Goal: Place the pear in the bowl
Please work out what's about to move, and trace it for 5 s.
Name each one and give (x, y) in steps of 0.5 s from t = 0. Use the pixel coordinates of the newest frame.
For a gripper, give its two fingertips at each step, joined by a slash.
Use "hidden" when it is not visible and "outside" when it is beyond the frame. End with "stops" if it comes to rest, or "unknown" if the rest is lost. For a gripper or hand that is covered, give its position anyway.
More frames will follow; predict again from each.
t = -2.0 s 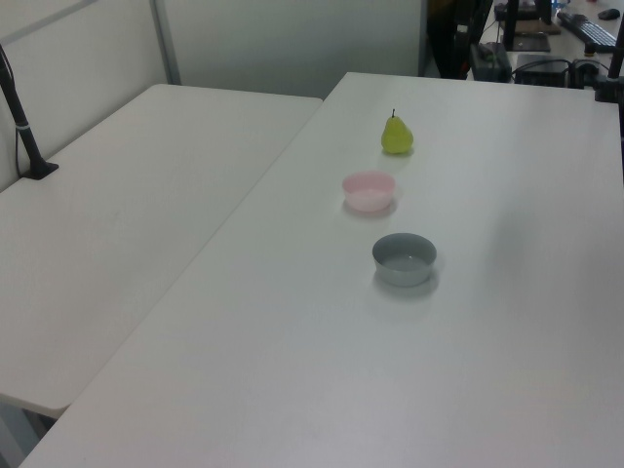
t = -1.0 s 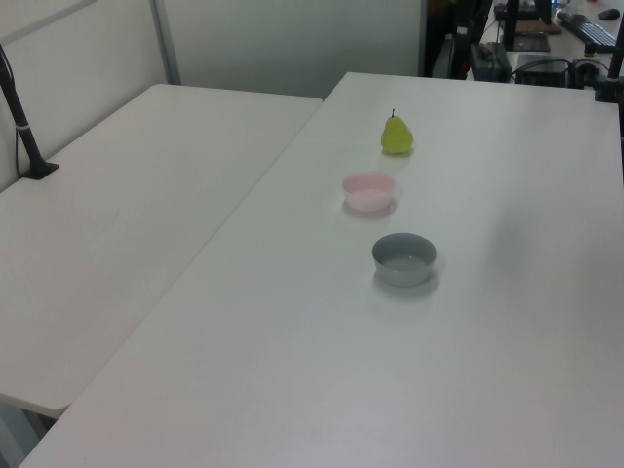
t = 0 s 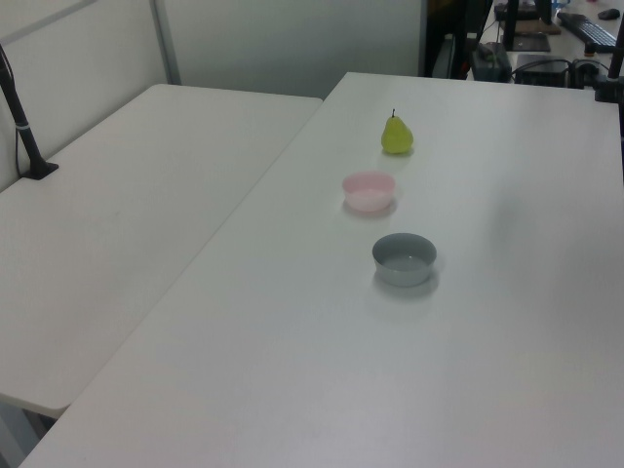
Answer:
green pear: (397, 137) (397, 137) (397, 137) (397, 137) (397, 137) (397, 137) (397, 136) (395, 135) (402, 122) (419, 103) (432, 87)
gripper: (475, 32)/(470, 50) (455, 47)/(449, 68) (439, 59)/(430, 79) (417, 86)/(407, 107) (413, 101)/(403, 122) (404, 114)/(394, 136) (398, 123)/(388, 143) (395, 126)/(387, 140) (399, 115)/(392, 129) (415, 93)/(408, 106) (433, 77)/(427, 89)

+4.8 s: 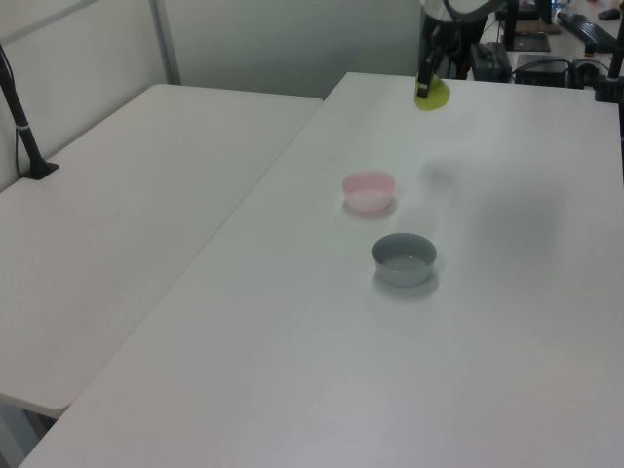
green pear: (432, 93) (433, 76) (409, 73) (386, 77) (374, 109) (368, 141) (367, 165) (368, 176) (371, 181) stops
gripper: (428, 84)/(421, 97) (429, 68)/(423, 78) (409, 67)/(403, 76) (384, 66)/(378, 75) (372, 98)/(366, 108) (364, 132)/(359, 144) (363, 155)/(358, 167) (363, 166)/(359, 179) (364, 168)/(360, 182) (366, 159)/(359, 179) (373, 134)/(366, 153)

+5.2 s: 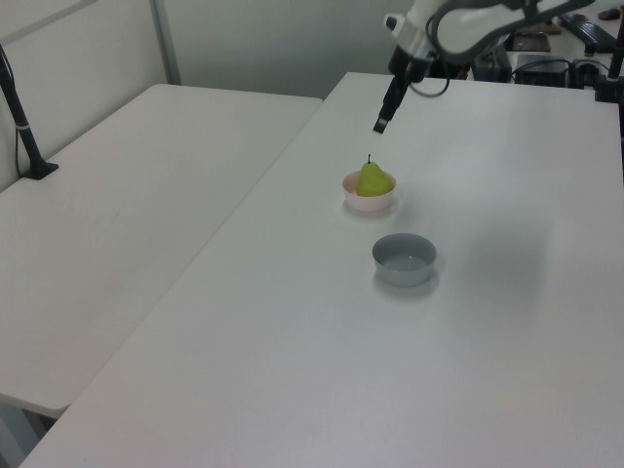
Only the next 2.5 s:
gripper: (384, 116)/(377, 134) (431, 92)/(423, 106) (477, 65)/(470, 81) (493, 37)/(485, 52) (479, 45)/(470, 61) (477, 44)/(469, 60)

